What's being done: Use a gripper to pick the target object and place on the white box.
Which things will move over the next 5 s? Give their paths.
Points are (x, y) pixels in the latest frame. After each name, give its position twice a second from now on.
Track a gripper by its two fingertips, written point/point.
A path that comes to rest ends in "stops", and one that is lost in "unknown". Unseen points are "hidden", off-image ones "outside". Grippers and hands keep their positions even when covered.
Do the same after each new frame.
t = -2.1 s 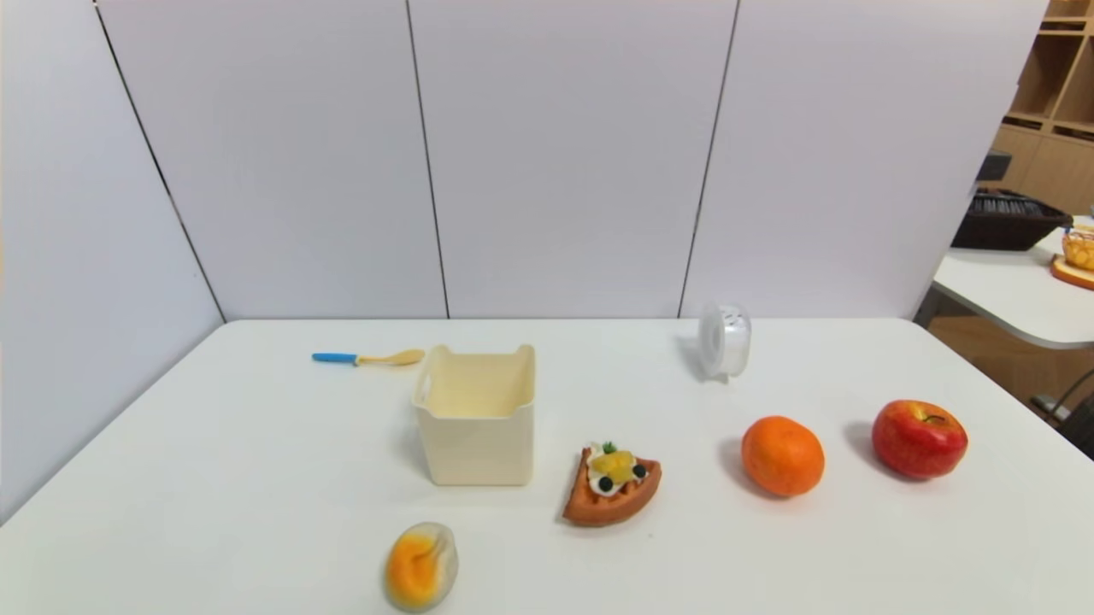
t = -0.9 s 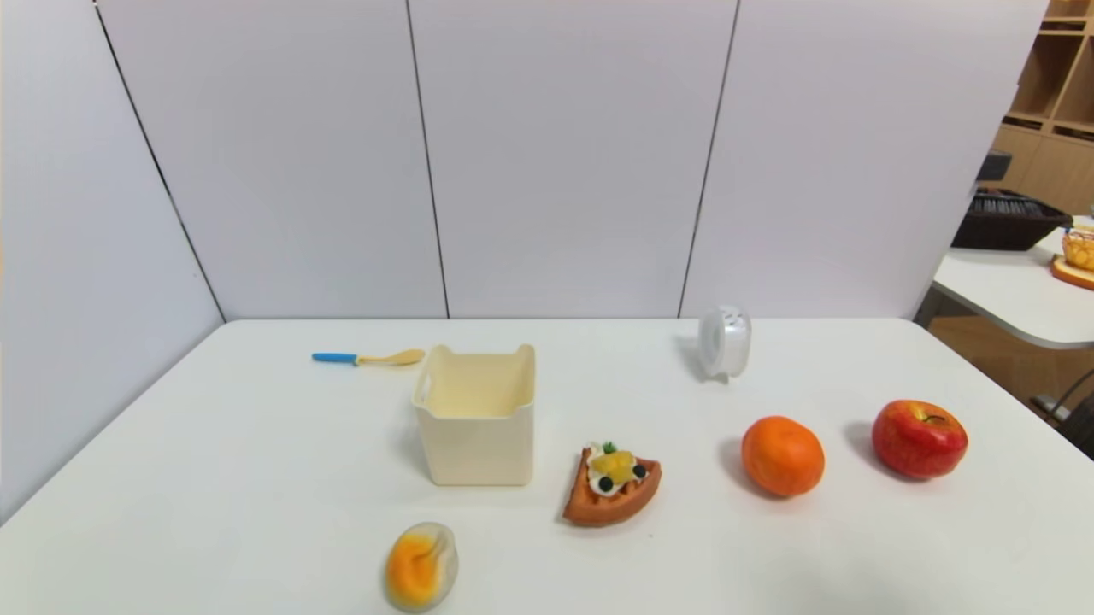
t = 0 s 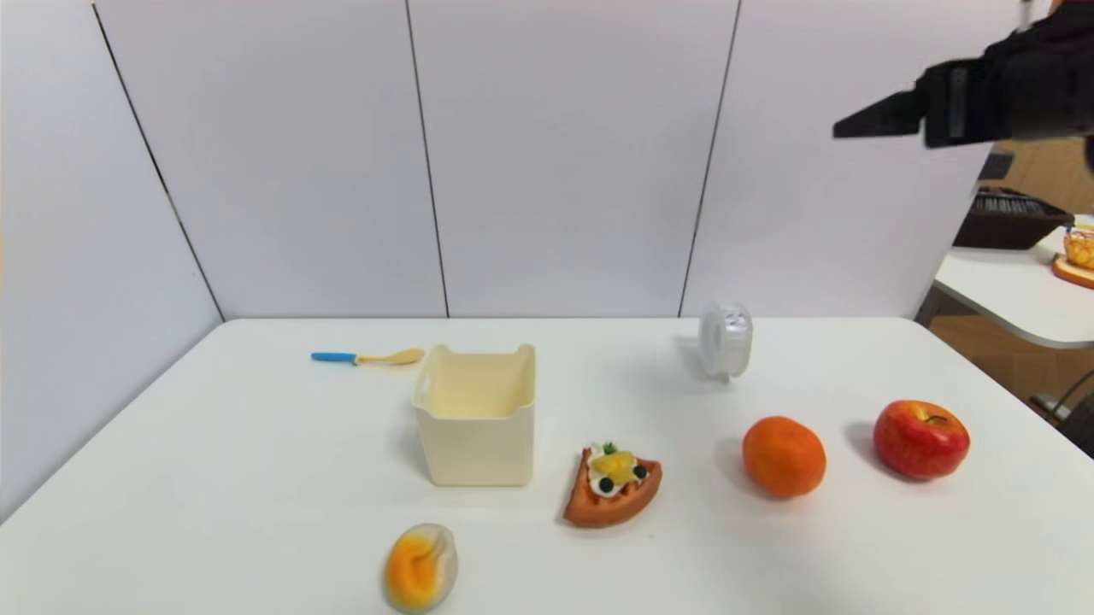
white round plastic spool: (725, 342) (725, 342) (725, 342) (725, 342) (725, 342) (724, 340) (722, 339) (709, 316) (671, 249) (633, 182) (572, 187)
robot's right gripper: (850, 124)/(955, 107) (720, 285)/(803, 280) (701, 322)/(780, 318) (699, 326)/(775, 330) (698, 335)/(770, 341) (690, 341)/(758, 347) (703, 347)/(737, 349) (701, 346)/(723, 347) (691, 295)/(713, 294) (611, 200)/(628, 201) (541, 213)/(552, 211)

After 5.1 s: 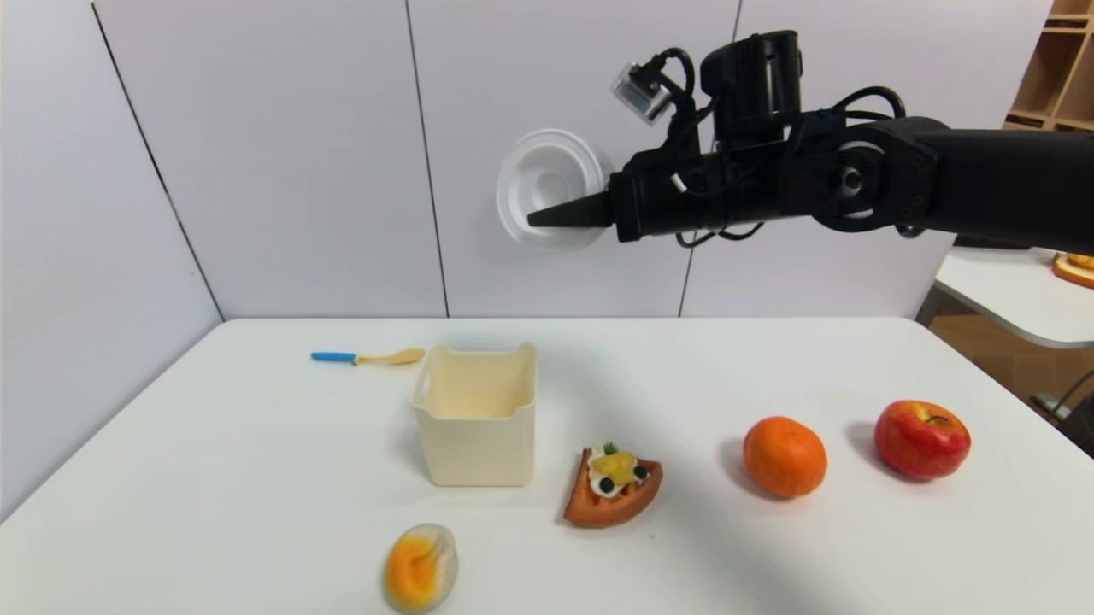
white round plastic spool: (556, 190) (515, 249) (474, 308) (463, 351) (471, 384) (480, 416) stops
robot's right gripper: (526, 230)/(536, 225) (512, 367)/(517, 351) (455, 380)/(462, 360) (458, 363)/(468, 344) (460, 368)/(470, 349) (457, 379)/(476, 342) (453, 378)/(479, 327) (479, 289)/(517, 239) (605, 215)/(661, 175) (743, 148)/(826, 122) (865, 37)/(974, 8)

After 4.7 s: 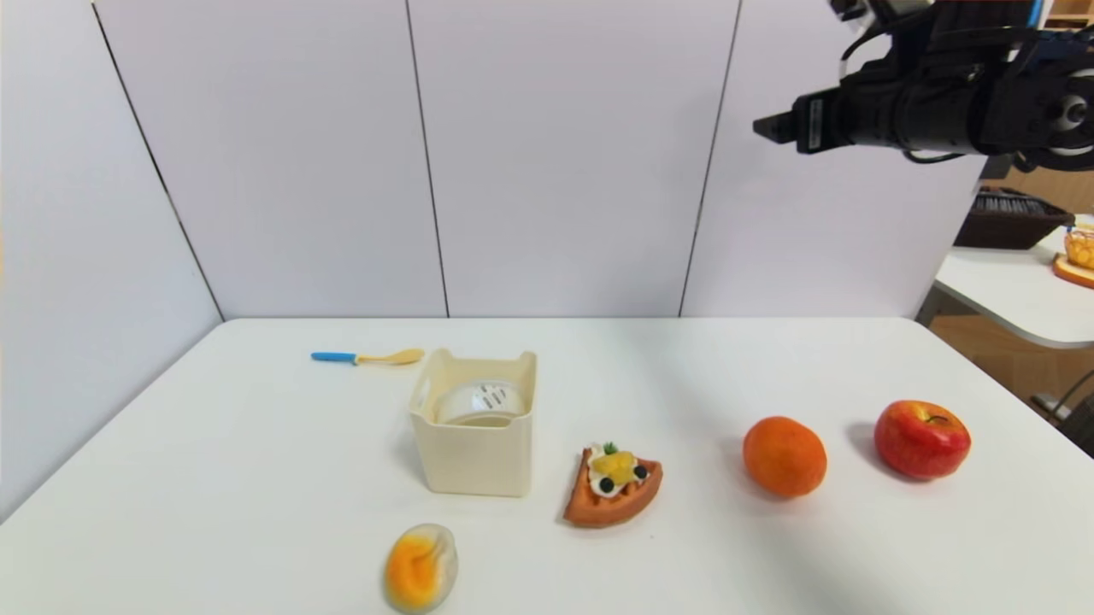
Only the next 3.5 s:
robot's right gripper: (777, 107)/(870, 81) (926, 27)/(1031, 0) outside outside stops

